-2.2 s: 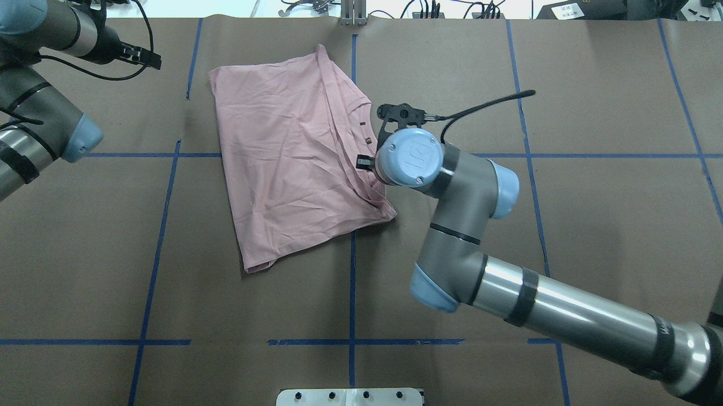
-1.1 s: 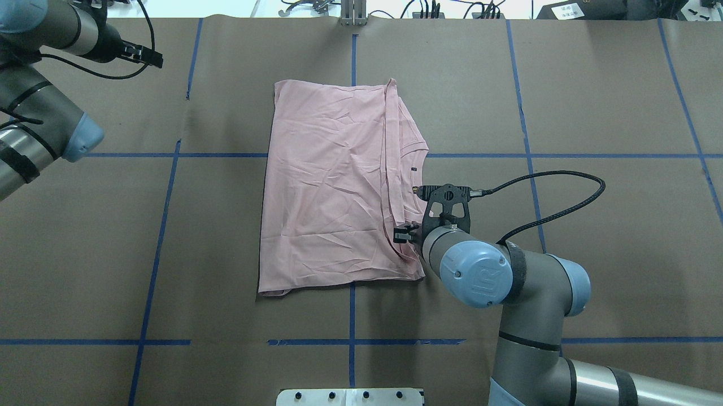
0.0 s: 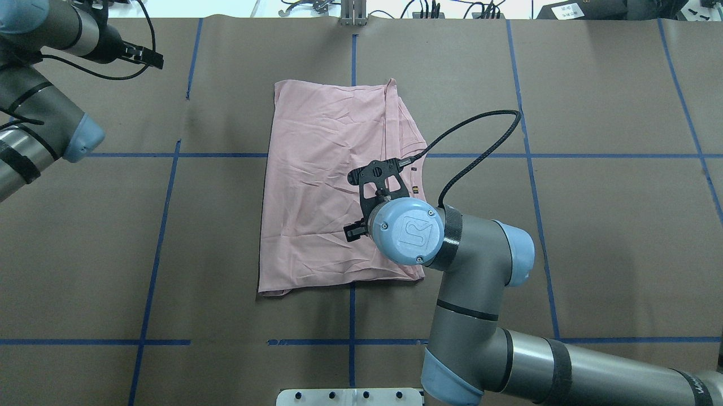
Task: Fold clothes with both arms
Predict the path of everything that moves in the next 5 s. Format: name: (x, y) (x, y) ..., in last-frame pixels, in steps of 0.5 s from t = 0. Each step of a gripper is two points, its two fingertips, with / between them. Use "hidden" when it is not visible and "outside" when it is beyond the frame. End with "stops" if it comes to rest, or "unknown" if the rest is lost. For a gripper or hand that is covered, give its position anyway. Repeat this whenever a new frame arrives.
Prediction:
robot's left gripper: (125, 54)/(162, 65) (125, 55)/(163, 65) (126, 55)/(163, 65) (127, 55)/(164, 65) (126, 55)/(164, 65) (127, 55)/(164, 66) (127, 56)/(164, 66) (129, 56)/(166, 66) (147, 71)/(183, 75) (176, 154)/(211, 149) (227, 233)/(251, 223)
robot's right gripper: (364, 225)/(392, 215) (379, 224)/(389, 220) (383, 230)/(393, 225) (385, 235)/(394, 231) (392, 235)/(392, 235) (400, 233)/(400, 233) (427, 237)/(427, 237) (416, 240)/(431, 234) (393, 239)/(435, 231) (395, 232)/(439, 236) (397, 228)/(440, 233)

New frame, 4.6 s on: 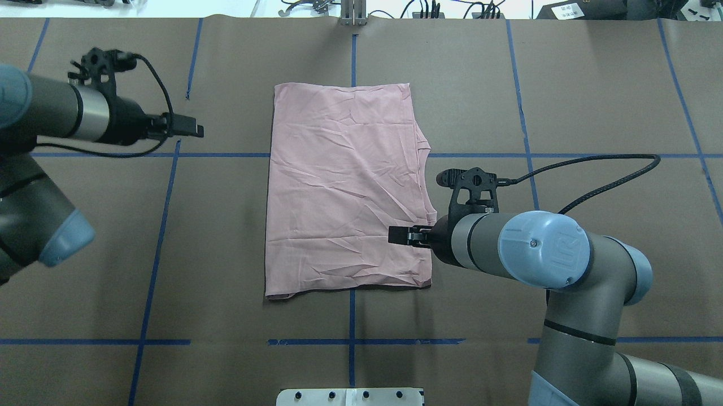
robot's left gripper: (191, 181)/(225, 173) (240, 245)/(263, 237) (263, 267)/(286, 259) (263, 281)/(286, 275) (266, 291)/(288, 285) (270, 292)/(286, 288) (279, 290)/(280, 290) (282, 289)/(283, 289) stops
robot's right gripper: (395, 231)/(439, 235) (397, 227)/(440, 233) (396, 227)/(439, 233) (395, 227)/(439, 233) (395, 227)/(439, 233) (395, 227)/(438, 233) (396, 230)/(439, 238) (394, 245)/(424, 261) (394, 263)/(418, 279) (389, 270)/(413, 285) (388, 266)/(411, 281)

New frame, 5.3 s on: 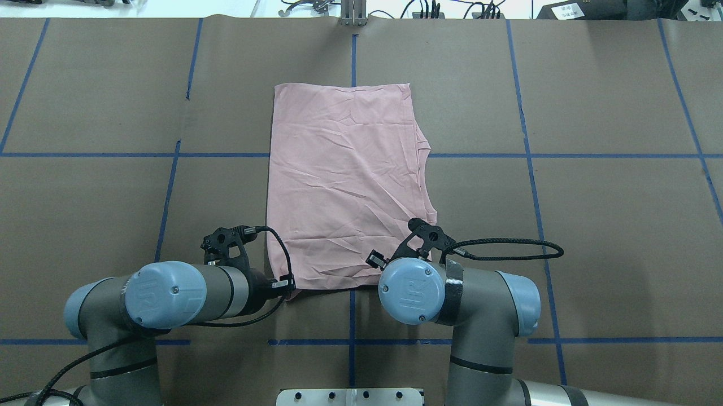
pink shirt: (347, 189) (347, 189) (347, 189) (347, 189) (345, 203) (339, 236) (337, 223) stops
robot's left gripper: (285, 288)/(286, 288) (285, 288)/(286, 288) (286, 288)/(287, 288) (286, 288)/(287, 288) (283, 298)/(284, 298) (264, 313)/(265, 313) (259, 251)/(260, 251) (261, 216)/(262, 216) (259, 206)/(260, 206) (257, 200)/(258, 200) (237, 182)/(261, 181)
robot's right gripper: (390, 267)/(411, 280) (392, 268)/(409, 279) (395, 266)/(405, 273) (399, 268)/(401, 269) (399, 266)/(402, 267) (416, 276)/(419, 278) (388, 224)/(391, 226) (377, 193)/(379, 194) (372, 185)/(374, 186) (376, 183)/(378, 184) (352, 174)/(377, 184)

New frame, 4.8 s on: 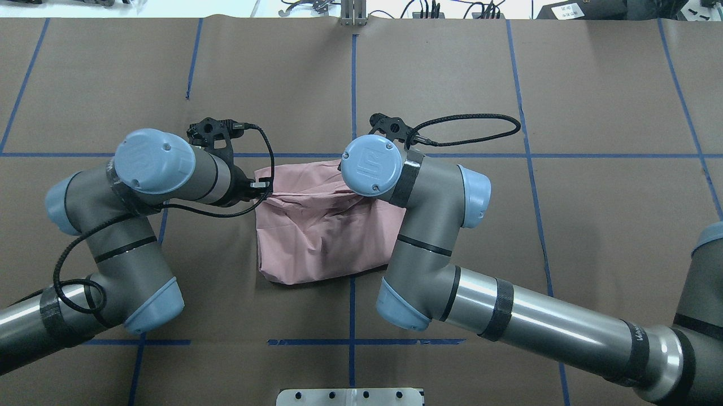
pink shirt: (338, 219) (338, 219) (338, 219) (338, 219) (338, 219) (338, 219) (338, 219) (327, 211) (317, 205) stops
robot's left gripper: (253, 195)/(261, 194) (214, 170)/(255, 171) (211, 167)/(252, 168) (211, 167)/(252, 168) (211, 169)/(253, 169) (233, 194)/(275, 192) (258, 206)/(299, 203) (237, 186)/(276, 185) (194, 136)/(234, 140) (214, 136)/(246, 134) (236, 151)/(251, 150)
robot's right gripper: (368, 180)/(378, 184) (338, 180)/(380, 188) (334, 211)/(375, 204) (343, 192)/(382, 184) (365, 134)/(402, 126) (374, 105)/(414, 98) stops

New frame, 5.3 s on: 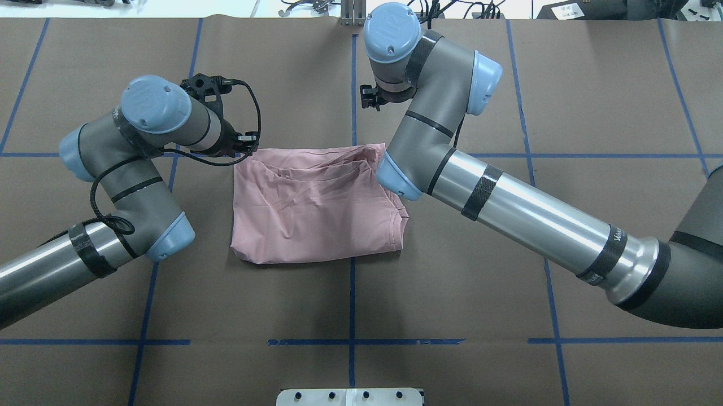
robot's left gripper: (236, 153)/(252, 152) (243, 164)/(257, 163) (241, 169)/(246, 168) (237, 171)/(237, 171) (231, 169)/(232, 169) (214, 155)/(235, 155) (200, 150)/(239, 151) stops
robot's right gripper: (381, 108)/(420, 101) (383, 110)/(423, 103) (383, 111)/(423, 104) (384, 112)/(424, 105) (382, 112)/(422, 106) (359, 132)/(399, 129) (344, 154)/(383, 150) (347, 159)/(373, 157) (351, 163)/(363, 162) (354, 164)/(360, 163) (364, 158)/(364, 158)

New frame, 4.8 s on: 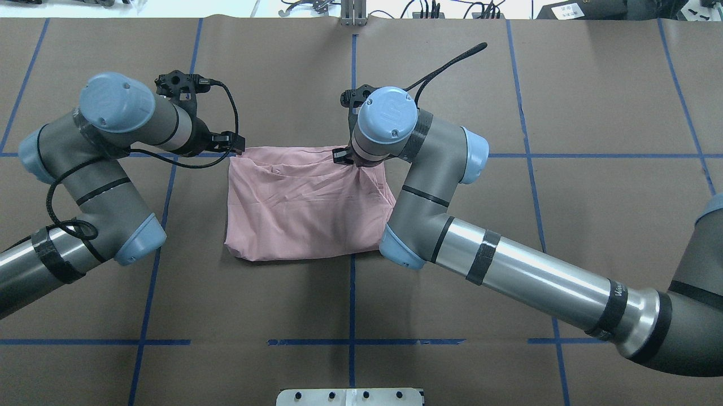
robot's left gripper: (201, 150)/(240, 150) (203, 148)/(242, 149) (203, 148)/(243, 148) (178, 150)/(220, 154) (38, 110)/(84, 129) outside outside outside outside outside outside
robot's right gripper: (359, 162)/(359, 162) (372, 157)/(372, 157) (371, 152)/(381, 151) (413, 122)/(453, 116) (586, 111)/(629, 96) outside outside outside outside outside outside

